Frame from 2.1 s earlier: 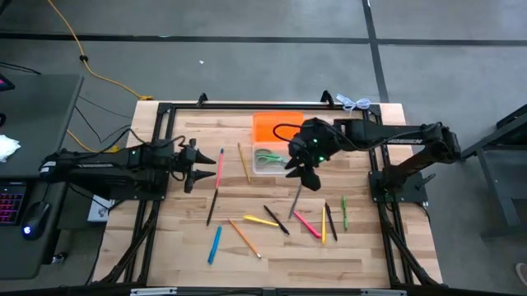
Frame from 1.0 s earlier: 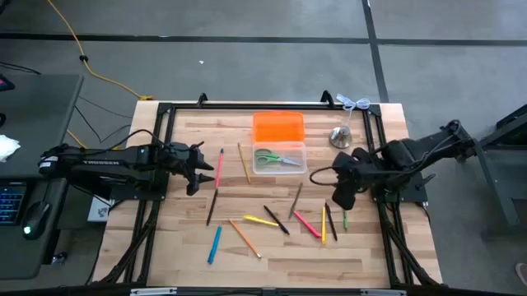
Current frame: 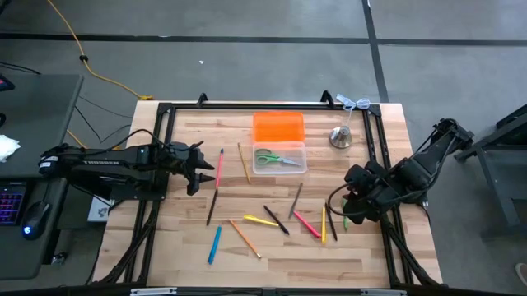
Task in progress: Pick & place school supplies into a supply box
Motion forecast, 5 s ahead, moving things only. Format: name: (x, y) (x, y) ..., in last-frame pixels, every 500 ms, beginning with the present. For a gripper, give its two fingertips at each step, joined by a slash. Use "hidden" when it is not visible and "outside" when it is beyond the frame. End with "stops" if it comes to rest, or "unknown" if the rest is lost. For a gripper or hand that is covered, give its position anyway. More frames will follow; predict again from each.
green pen: (344, 213) (344, 213) (344, 213) (344, 213) (344, 213) (344, 213) (344, 213) (344, 213) (346, 213) (343, 205) (341, 197)
robot's right gripper: (344, 196)/(347, 190) (349, 196)/(353, 190) (348, 194)/(353, 189) (347, 198)/(353, 194) (343, 210)/(349, 207) (344, 210)/(350, 208) (340, 207)/(345, 205) (340, 209)/(346, 206) (341, 207)/(343, 206) (343, 206)/(344, 205) (342, 194)/(342, 194)

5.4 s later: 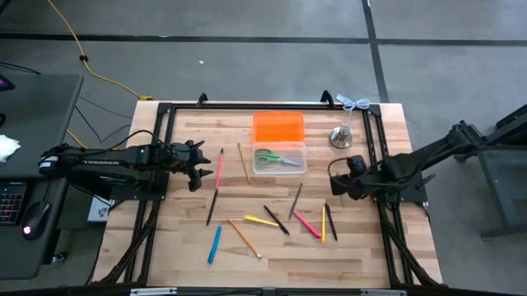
green pen: (339, 191) (331, 181) (323, 177) (322, 177) (323, 178) (319, 178) (311, 174) (302, 164) (298, 154) (297, 145) (295, 138)
robot's right gripper: (337, 183)/(338, 183) (329, 175)/(329, 175) (321, 173)/(321, 173) (321, 171)/(321, 171) (322, 174)/(322, 174) (319, 176)/(319, 176) (309, 171)/(309, 171) (300, 160)/(300, 160) (298, 148)/(298, 148) (297, 140)/(297, 140) (294, 134)/(294, 134)

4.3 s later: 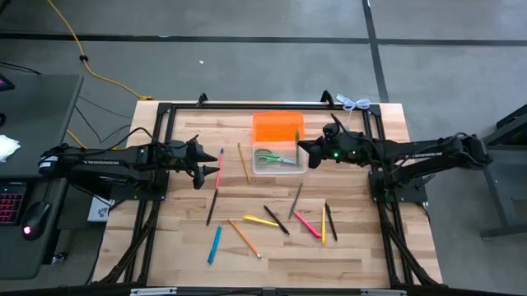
green pen: (297, 148) (296, 141) (282, 140) (271, 151) (269, 160) stops
robot's left gripper: (218, 159)/(220, 169) (217, 159)/(220, 169) (217, 159)/(220, 169) (217, 159)/(220, 169) (217, 160)/(220, 169) (217, 159)/(220, 169) (213, 162)/(216, 171) (212, 163)/(215, 172) (210, 168)/(213, 177) stops
robot's right gripper: (297, 143)/(297, 143) (297, 135)/(297, 135) (281, 136)/(281, 136) (265, 135)/(265, 135) (266, 138)/(266, 138) (268, 148)/(268, 148) (267, 158)/(267, 158) (268, 167)/(268, 167) (272, 181)/(272, 181) (278, 194)/(278, 194) (289, 205)/(289, 205)

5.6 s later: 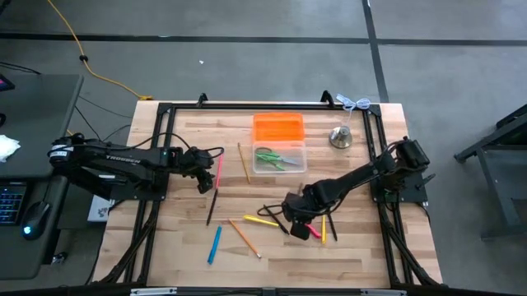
pink highlighter: (307, 224) (307, 224) (307, 224) (307, 224) (307, 224) (307, 224) (308, 223) (307, 219) (305, 215) (304, 203) (302, 190)
robot's right gripper: (300, 219)/(300, 219) (305, 229)/(306, 225) (304, 230)/(307, 225) (305, 229)/(309, 225) (305, 229)/(308, 225) (305, 227)/(307, 224) (306, 225)/(306, 225) (306, 226)/(306, 226) (304, 217)/(304, 217) (301, 195)/(301, 195) (305, 179)/(305, 179)

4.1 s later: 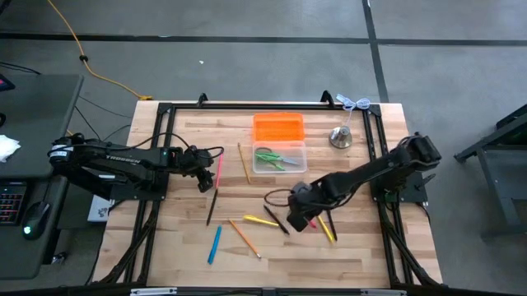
pink highlighter: (305, 215) (303, 201) (302, 187) (298, 178) (291, 175) (278, 172) (266, 169) (254, 169) (249, 168) (249, 166) (248, 163)
robot's left gripper: (211, 166)/(215, 174) (211, 166)/(215, 174) (212, 167)/(216, 175) (216, 169)/(219, 178) (224, 168)/(227, 177) (239, 171)/(238, 179) (241, 167)/(237, 175) (243, 161)/(238, 170) (247, 154)/(244, 164) (247, 150)/(245, 160) (247, 149)/(245, 159)
robot's right gripper: (303, 214)/(303, 214) (302, 190)/(302, 189) (305, 179)/(305, 179) (297, 180)/(297, 180) (292, 175)/(292, 175) (277, 171)/(277, 171) (265, 171)/(265, 171) (253, 171)/(253, 171) (250, 171)/(250, 171) (249, 169)/(249, 169) (248, 163)/(248, 163)

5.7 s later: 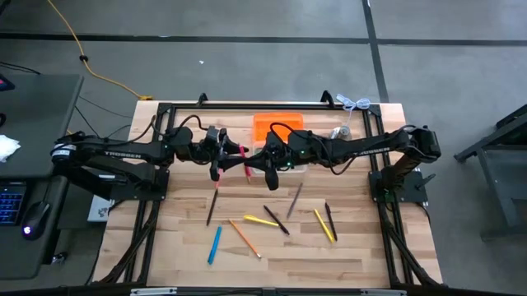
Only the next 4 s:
pink highlighter: (245, 160) (245, 160) (245, 161) (245, 161) (246, 160) (246, 160) (249, 155) (260, 155) (265, 157)
robot's left gripper: (249, 150)/(248, 158) (248, 155)/(248, 156) (248, 155)/(248, 156) (249, 156)/(248, 157) (249, 156)/(248, 157) (249, 155)/(249, 156) (254, 150)/(254, 151) (266, 152)/(266, 153) (270, 155)/(270, 156)
robot's right gripper: (245, 163)/(245, 163) (245, 163)/(245, 163) (245, 164)/(245, 163) (248, 168)/(248, 165) (267, 172)/(267, 170) (289, 180)/(290, 177) (303, 180)/(304, 177) (315, 181)/(317, 178) (328, 180)/(330, 177)

